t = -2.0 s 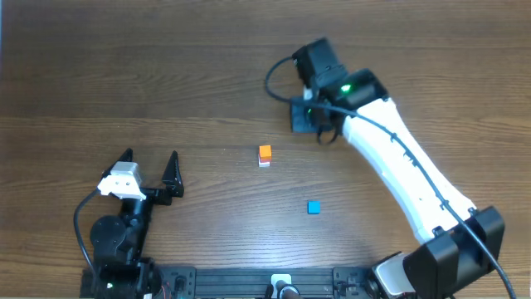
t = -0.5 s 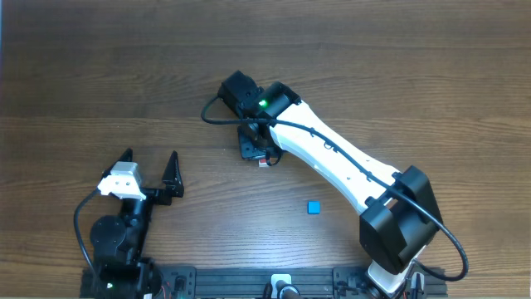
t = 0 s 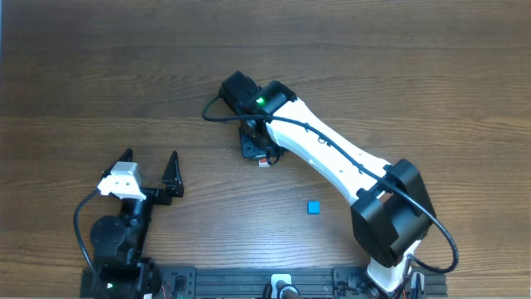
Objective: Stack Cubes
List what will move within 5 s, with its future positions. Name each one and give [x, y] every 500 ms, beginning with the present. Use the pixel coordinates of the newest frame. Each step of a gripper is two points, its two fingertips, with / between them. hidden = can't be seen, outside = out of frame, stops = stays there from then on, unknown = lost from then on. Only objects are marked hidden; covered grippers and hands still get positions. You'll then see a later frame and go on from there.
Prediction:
robot's right gripper: [263, 151]/[267, 150] [262, 152]/[267, 151] [257, 152]/[273, 150] [246, 153]/[285, 148] [286, 161]/[331, 159] [297, 216]/[337, 217] [293, 212]/[329, 211] [298, 209]/[327, 208] [303, 208]/[323, 208] [306, 208]/[319, 208] [310, 208]/[315, 208]

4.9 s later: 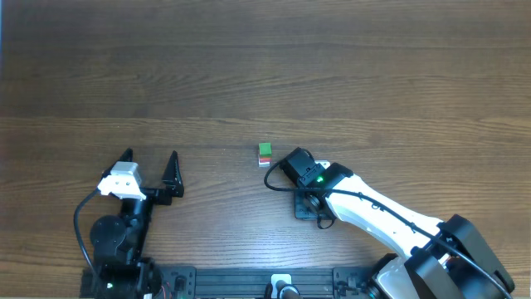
robot's right gripper: [309, 208]/[316, 208] [310, 206]/[315, 206] [288, 154]/[294, 154] [266, 146]/[272, 146] [262, 149]/[268, 148] [260, 148]/[266, 147] [260, 148]/[266, 147] [261, 149]/[267, 148] [260, 149]/[268, 148] [256, 149]/[271, 146] [239, 133]/[280, 126]

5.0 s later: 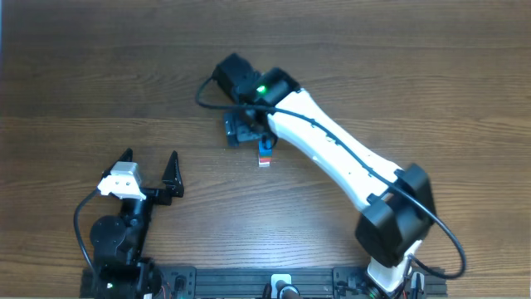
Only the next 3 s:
robot's right gripper: [239, 133]/[280, 126] [340, 97]/[396, 99] [384, 133]/[434, 145] [370, 162]/[415, 165] [360, 152]/[405, 150] stops

